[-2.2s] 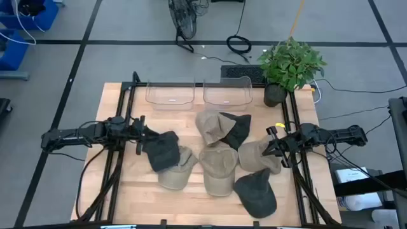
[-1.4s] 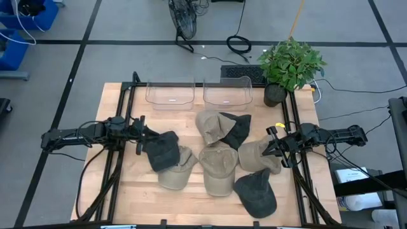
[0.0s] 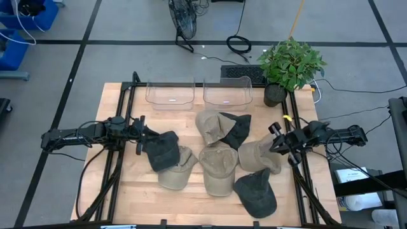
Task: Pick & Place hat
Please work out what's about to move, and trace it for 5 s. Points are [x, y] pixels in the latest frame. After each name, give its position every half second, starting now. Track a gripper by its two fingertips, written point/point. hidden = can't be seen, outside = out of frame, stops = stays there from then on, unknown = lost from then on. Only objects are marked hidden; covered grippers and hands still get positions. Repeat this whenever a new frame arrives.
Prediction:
robot's right gripper: [267, 152]/[267, 152] [278, 139]/[278, 139] [251, 116]/[251, 116] [233, 130]/[233, 130] [242, 134]/[242, 134] [235, 136]/[235, 135] [227, 141]/[230, 135] [216, 135]/[221, 130] [201, 137]/[209, 134] [206, 148]/[213, 148] [202, 142]/[208, 144]

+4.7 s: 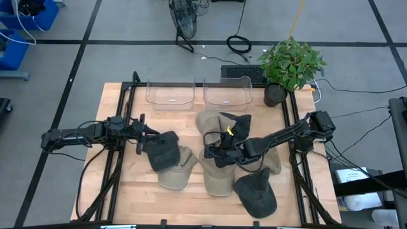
beige cap: [214, 127] [213, 125] [213, 124] [207, 127] [205, 121] [204, 109] [203, 96] [204, 86] [212, 87] [219, 89] [221, 90]
robot's left gripper: [161, 134]/[160, 137] [161, 131]/[160, 133] [161, 131]/[161, 134] [161, 131]/[160, 134] [161, 130]/[161, 133] [161, 126]/[161, 129] [160, 122]/[160, 124] stops
robot's right gripper: [206, 147]/[213, 148] [205, 134]/[211, 136] [205, 124]/[211, 126] [204, 127]/[204, 127] [208, 117]/[208, 117] [209, 102]/[209, 102] [203, 86]/[203, 86] [210, 80]/[210, 80] [219, 79]/[219, 79] [223, 88]/[223, 88] [224, 91]/[224, 88]

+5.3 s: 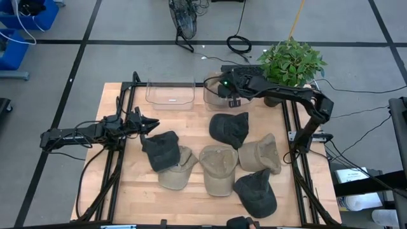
black cap: [162, 151] [162, 151] [162, 151] [162, 151] [162, 151] [162, 151] [164, 150] [166, 150] [171, 149] [172, 133] [166, 97]
robot's left gripper: [160, 121]/[161, 124] [160, 120]/[161, 122] [161, 123]/[161, 125] [162, 126]/[163, 128] [168, 128]/[171, 134] [147, 136]/[158, 139] [143, 150]/[153, 148] [151, 150]/[159, 146] [160, 145]/[160, 145] [162, 126]/[162, 126] [157, 85]/[158, 85]
robot's right gripper: [227, 89]/[227, 83] [217, 102]/[219, 97] [213, 130]/[214, 130] [223, 140]/[223, 140] [238, 141]/[238, 141] [250, 141]/[250, 141] [249, 144]/[249, 144] [247, 146]/[247, 146] [247, 146]/[247, 146] [247, 145]/[247, 145] [246, 142]/[246, 142]

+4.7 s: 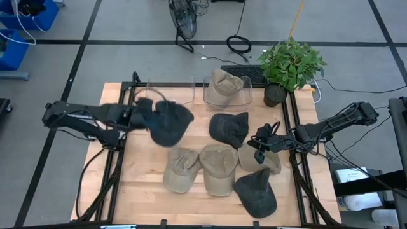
black cap: [170, 123] [166, 86] [173, 81] [173, 86] stops
robot's left gripper: [162, 112]/[163, 112] [161, 75]/[161, 75] [165, 75]/[165, 75] [164, 81]/[165, 81] [165, 83]/[166, 83] [163, 79]/[168, 80] [167, 75]/[169, 77] [180, 108]/[180, 108] [185, 127]/[185, 128] [171, 135]/[171, 136] [165, 133]/[165, 134]
robot's right gripper: [246, 143]/[246, 143] [245, 136]/[245, 136] [244, 128]/[244, 128] [245, 121]/[245, 121] [245, 116]/[245, 116] [245, 116]/[245, 116] [245, 116]/[245, 116] [244, 118]/[244, 118] [243, 120]/[243, 120] [240, 124]/[240, 124] [240, 134]/[240, 134]

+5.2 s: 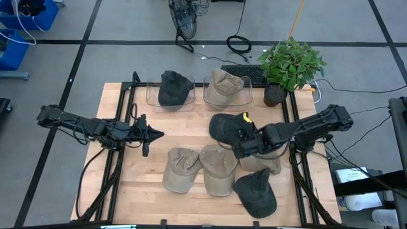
beige cap: [219, 169] [219, 169] [219, 169] [219, 169] [218, 167] [217, 165] [220, 128] [222, 93] [223, 80] [225, 82] [227, 84]
robot's left gripper: [165, 134]/[165, 135] [165, 135]/[165, 135] [165, 131]/[165, 131] [165, 129]/[165, 130] [165, 128]/[165, 128] [165, 128]/[165, 128] [164, 126]/[164, 126] [164, 124]/[164, 125] [162, 118]/[162, 118] stops
robot's right gripper: [246, 145]/[246, 145] [236, 156]/[238, 155] [231, 156]/[238, 149] [232, 160]/[235, 153] [231, 158]/[232, 156] [230, 152]/[230, 152] [234, 126]/[234, 126] [232, 88]/[232, 88] [229, 76]/[229, 76] [234, 84]/[234, 84] [240, 89]/[240, 89]

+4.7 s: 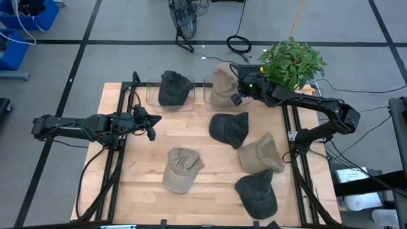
robot's left gripper: [162, 117]/[162, 117] [162, 117]/[163, 117] [162, 117]/[163, 117] [163, 117]/[163, 117] [166, 119]/[166, 119] [175, 120]/[175, 120] [175, 136]/[175, 136] [172, 139]/[174, 144] [170, 146]/[173, 154] [176, 153]/[178, 160] [179, 155]/[179, 156]
robot's right gripper: [237, 85]/[237, 85] [241, 92]/[243, 91] [242, 96]/[250, 91] [239, 107]/[243, 103] [235, 125]/[235, 124] [237, 131]/[237, 131] [237, 135]/[237, 135] [239, 139]/[239, 139] [238, 141]/[238, 141] [236, 141]/[236, 141] [231, 138]/[231, 137]

